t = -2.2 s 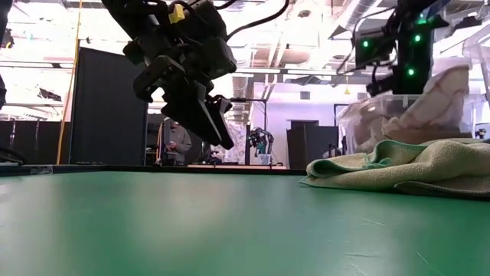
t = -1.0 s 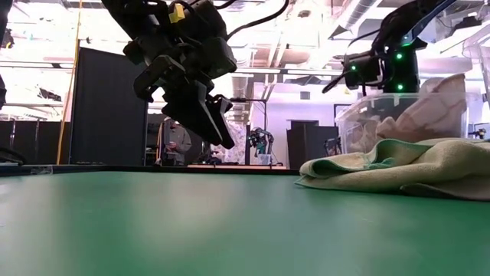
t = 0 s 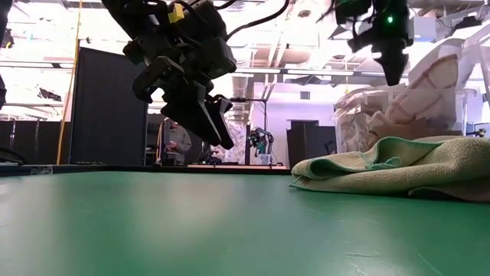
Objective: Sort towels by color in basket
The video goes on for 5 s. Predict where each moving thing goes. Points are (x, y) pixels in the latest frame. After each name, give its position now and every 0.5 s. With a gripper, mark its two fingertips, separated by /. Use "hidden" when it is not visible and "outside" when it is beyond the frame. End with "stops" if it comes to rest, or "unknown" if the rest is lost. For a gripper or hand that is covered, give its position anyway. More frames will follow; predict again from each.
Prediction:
light green towel: (395, 166) (395, 166) (395, 166) (397, 166) (400, 166) (349, 169) (275, 170) (252, 158) (228, 145) (221, 146) (236, 165)
robot's left gripper: (228, 148)/(216, 145) (229, 147)/(217, 144) (269, 102)/(256, 101) (307, 142)/(299, 148) (342, 189)/(334, 202) (282, 220)/(282, 221) (186, 165)/(186, 165) (178, 127)/(178, 127) (214, 82)/(213, 82) (209, 108)/(209, 107) (254, 139)/(243, 137)
robot's right gripper: (394, 91)/(396, 87) (379, 71)/(380, 71) (384, 43)/(381, 48) outside/(373, 12) outside/(367, 6) outside/(368, 4) outside/(369, 3) outside/(370, 3) outside outside outside

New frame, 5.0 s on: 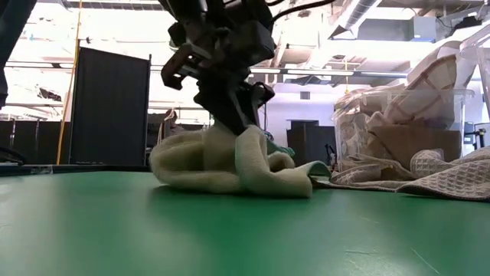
light green towel: (236, 165) (233, 168) (235, 174) (248, 167) (286, 133) (329, 51) (353, 41) (366, 73) (369, 83) stops
robot's left gripper: (254, 139)/(243, 137) (265, 159)/(236, 160) (248, 212)/(217, 215) (241, 205)/(237, 205) (296, 126)/(294, 128) (334, 30)/(335, 30) (354, 31)/(355, 31) (368, 70)/(369, 70) (368, 75)/(370, 77) (367, 78)/(369, 81) (367, 78)/(369, 81)
robot's right gripper: outside outside outside outside outside outside outside outside (402, 21)/(406, 24) (366, 33)/(370, 31) (372, 25)/(378, 25)

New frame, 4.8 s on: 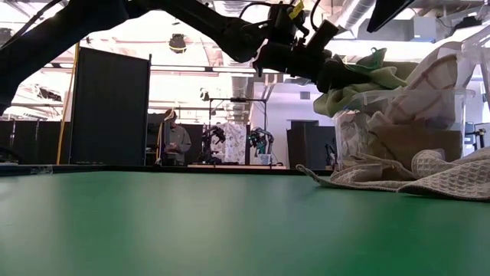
light green towel: (369, 84) (369, 84) (368, 90) (368, 95) (371, 102) (375, 115) (377, 115) (377, 110) (378, 104) (378, 100) (377, 99)
white towel with red stripes: (415, 100) (415, 100) (415, 100) (415, 100) (419, 105) (423, 110) (422, 110) (421, 109) stops
robot's left gripper: (367, 78)/(369, 81) (367, 78)/(369, 81) (367, 78)/(369, 81) (367, 79)/(370, 83) (360, 67)/(363, 72) (292, 97)/(284, 97) (282, 100)/(266, 90) (262, 130)/(238, 120) (261, 144)/(237, 135) (307, 126)/(286, 124) (356, 119)/(344, 126)
robot's right gripper: (369, 31)/(373, 29) (370, 25)/(376, 28) (365, 63)/(371, 63) (365, 86)/(367, 86) (389, 100)/(390, 99) (405, 134)/(406, 133) (403, 141)/(404, 141) (402, 152)/(403, 152) (391, 116)/(394, 120) (383, 68)/(390, 79) (391, 39)/(396, 56)

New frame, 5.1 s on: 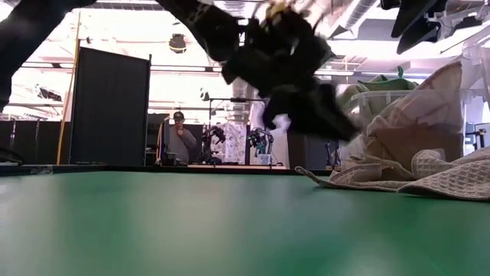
grey waffle-weave towel: (423, 176) (423, 176) (383, 173) (287, 168) (264, 167) (262, 166) (262, 167) (264, 168) (263, 165) (289, 127) (316, 89)
robot's left gripper: (361, 129)/(351, 137) (349, 193)/(341, 198) (288, 205)/(287, 205) (214, 170)/(214, 170) (196, 180)/(196, 180) (197, 187)/(197, 187) (208, 189)/(208, 188) (224, 189)/(224, 189) (255, 181)/(254, 181) (278, 94)/(278, 93) (334, 11)/(334, 11)
robot's right gripper: (393, 36)/(397, 54) (394, 31)/(396, 49) (398, 21)/(397, 43) outside/(389, 20) (401, 1)/(384, 30) (342, 99)/(340, 109) (308, 166)/(314, 165) (283, 184)/(292, 180) (265, 173)/(275, 170) (277, 98)/(285, 102) (319, 39)/(327, 43)

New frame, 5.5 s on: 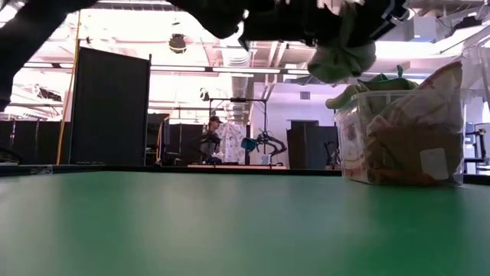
light green towel: (377, 99) (377, 99) (377, 100) (375, 107) (374, 115) (366, 105) (360, 97) stops
grey waffle-weave towel: (342, 51) (364, 58) (385, 65) (392, 92) (389, 104) (380, 88) (372, 75) stops
white towel with red stripes: (420, 107) (420, 107) (420, 107) (420, 107) (421, 112) (411, 106) (403, 102) stops
clear plastic basket: (401, 137) (401, 137) (401, 137) (401, 137) (401, 137) (394, 137) (388, 136) stops
robot's left gripper: (366, 24)/(366, 24) (390, 38)/(390, 37) (377, 79)/(379, 76) (343, 62)/(340, 56) (277, 16)/(268, 5) (237, 25)/(230, 14) (227, 22)/(221, 12) (219, 9)/outside (197, 29)/(189, 22) (174, 45)/(164, 36) (160, 73)/(149, 66)
robot's right gripper: (346, 48)/(354, 48) (373, 59)/(375, 59) (392, 70)/(394, 69) (407, 110)/(410, 109) (408, 149)/(411, 148) (391, 117)/(399, 117) (391, 59)/(396, 68) (410, 11)/(407, 29) outside/(421, 14) outside/(435, 16) outside/(436, 15)

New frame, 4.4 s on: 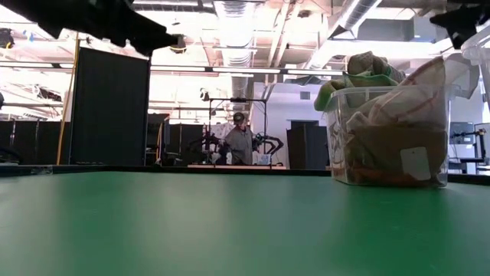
robot's left gripper: (178, 40)/(168, 31) (164, 68)/(153, 60) (145, 97)/(132, 91) (140, 100)/(127, 96) (141, 104)/(131, 97) (130, 130)/(118, 126) stops

